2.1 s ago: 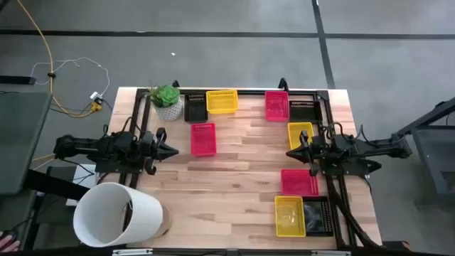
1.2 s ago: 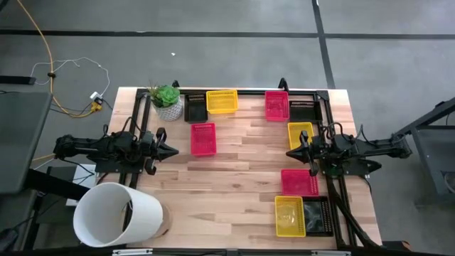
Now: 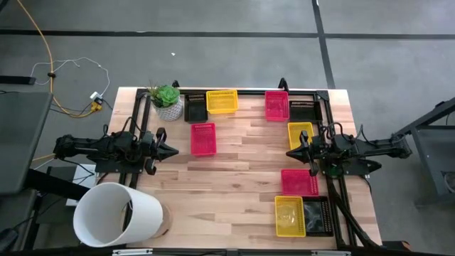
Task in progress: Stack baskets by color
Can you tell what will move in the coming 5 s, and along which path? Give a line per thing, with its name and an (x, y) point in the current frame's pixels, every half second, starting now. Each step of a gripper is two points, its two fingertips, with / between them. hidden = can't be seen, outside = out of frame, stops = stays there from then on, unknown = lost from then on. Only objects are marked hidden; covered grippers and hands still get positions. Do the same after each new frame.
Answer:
robot's left gripper: (178, 153)/(178, 153) (178, 153)/(178, 153) (178, 153)/(178, 153) (178, 153)/(178, 153) (178, 153)/(178, 153) (175, 148)/(175, 148) (161, 121)/(161, 121) (188, 110)/(188, 110) (195, 117)/(195, 117) stops
robot's right gripper: (286, 154)/(286, 154) (286, 154)/(286, 154) (285, 152)/(285, 152) (307, 119)/(307, 119) (291, 111)/(291, 111) (278, 125)/(278, 125) (281, 123)/(281, 123) (280, 122)/(281, 121) (290, 130)/(297, 128) (286, 135)/(293, 132) (286, 136)/(291, 134)

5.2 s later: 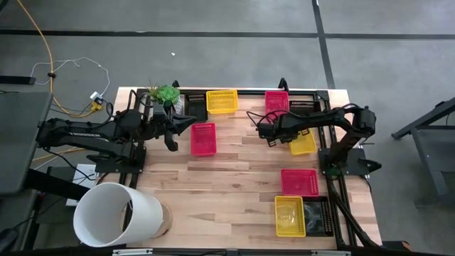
yellow plastic basket: (301, 138) (270, 117) (238, 97) (223, 92) (224, 97) (227, 102) (230, 106) stops
yellow plastic basket: (222, 101) (222, 101) (222, 101) (222, 101) (224, 102) (227, 105) (230, 107) stops
robot's left gripper: (196, 119)/(196, 119) (196, 118)/(196, 118) (181, 114)/(181, 114) (181, 114)/(181, 114) (181, 113)/(181, 113) (181, 113)/(181, 113) (181, 113)/(181, 113) (182, 113)/(182, 113) (187, 116)/(187, 116) (191, 119)/(191, 119) (191, 119)/(191, 119)
robot's right gripper: (288, 136)/(289, 136) (271, 130)/(271, 130) (230, 103)/(230, 103) (217, 105)/(217, 105) (222, 109)/(222, 109) (226, 115)/(226, 115) (227, 117)/(228, 113) (236, 120)/(237, 111) (260, 139)/(263, 131) (262, 144)/(263, 137) (263, 149)/(262, 142)

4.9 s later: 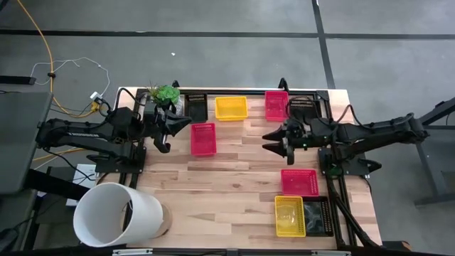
yellow plastic basket: (290, 216) (290, 216) (290, 216) (290, 216) (291, 217) (267, 203) (247, 148) (236, 101) (232, 102) (234, 105) (235, 108)
robot's left gripper: (191, 119)/(191, 119) (191, 118)/(191, 118) (191, 118)/(191, 118) (192, 118)/(192, 118) (193, 120)/(193, 120) (193, 120)/(193, 120) (189, 119)/(189, 119) (180, 112)/(180, 112) stops
robot's right gripper: (262, 146)/(262, 138) (280, 193)/(280, 190) (283, 215)/(290, 210) (272, 214)/(282, 213) (274, 217)/(278, 216) (269, 221)/(269, 221) (250, 140)/(250, 140) (236, 113)/(236, 113) (236, 114)/(236, 114) (239, 117)/(239, 117) (239, 119)/(239, 115)

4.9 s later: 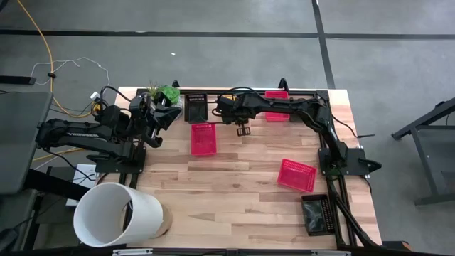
pink plastic basket: (296, 175) (296, 175) (296, 175) (296, 175) (296, 175) (294, 174) (290, 174) (287, 173) (272, 126) (277, 100) (278, 101)
robot's left gripper: (181, 109)/(181, 109) (181, 110)/(181, 110) (187, 115)/(187, 115) (191, 119)/(191, 119) stops
robot's right gripper: (239, 118)/(239, 116) (248, 119)/(248, 111) (266, 129)/(269, 122) (269, 123)/(269, 116) (272, 139)/(273, 132) (299, 167)/(302, 160) (301, 169)/(305, 162) (299, 168)/(299, 168) (285, 125)/(285, 125) (287, 105)/(287, 105) (288, 105)/(288, 105)

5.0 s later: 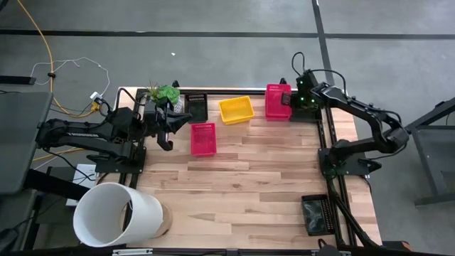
pink plastic basket: (203, 139) (203, 139) (203, 139) (203, 139) (203, 139) (203, 139) (203, 139) (203, 139) (206, 140) (220, 136) (252, 122)
robot's left gripper: (191, 116)/(191, 116) (191, 115)/(191, 115) (191, 115)/(191, 115) (193, 117)/(193, 117) (193, 117)/(193, 117) (199, 118)/(199, 120) (186, 133)/(193, 137) (189, 142)/(197, 145) (195, 143)/(196, 143) (205, 136)/(205, 136) (241, 119)/(241, 119)
robot's right gripper: (288, 105)/(288, 105) (285, 108)/(286, 108) (284, 100)/(291, 100) (273, 118)/(275, 114) (273, 129)/(273, 122) (273, 128)/(273, 121) (273, 128)/(273, 121) (273, 128)/(273, 121) (273, 128)/(273, 121) (269, 126)/(269, 120) (292, 105)/(289, 97)

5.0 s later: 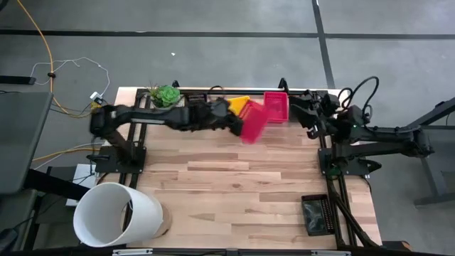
pink plastic basket: (252, 122) (278, 112) (277, 102) (277, 101) (280, 104) (275, 104) stops
robot's left gripper: (241, 119)/(241, 119) (270, 113)/(270, 113) (264, 103)/(264, 103) (266, 101)/(266, 101) (266, 102)/(271, 102) (270, 84)/(276, 85) (256, 73)/(256, 75) (216, 112)/(216, 112) (200, 130)/(200, 130) (193, 146)/(193, 146) (194, 143)/(194, 143)
robot's right gripper: (292, 105)/(289, 97) (291, 103)/(288, 96) (287, 105)/(284, 98) (284, 106)/(282, 99) (284, 106)/(282, 99) (284, 106)/(282, 99) (284, 106)/(282, 99) (278, 110)/(277, 103) (277, 111)/(276, 104) (274, 112)/(273, 107) (277, 103)/(277, 103)

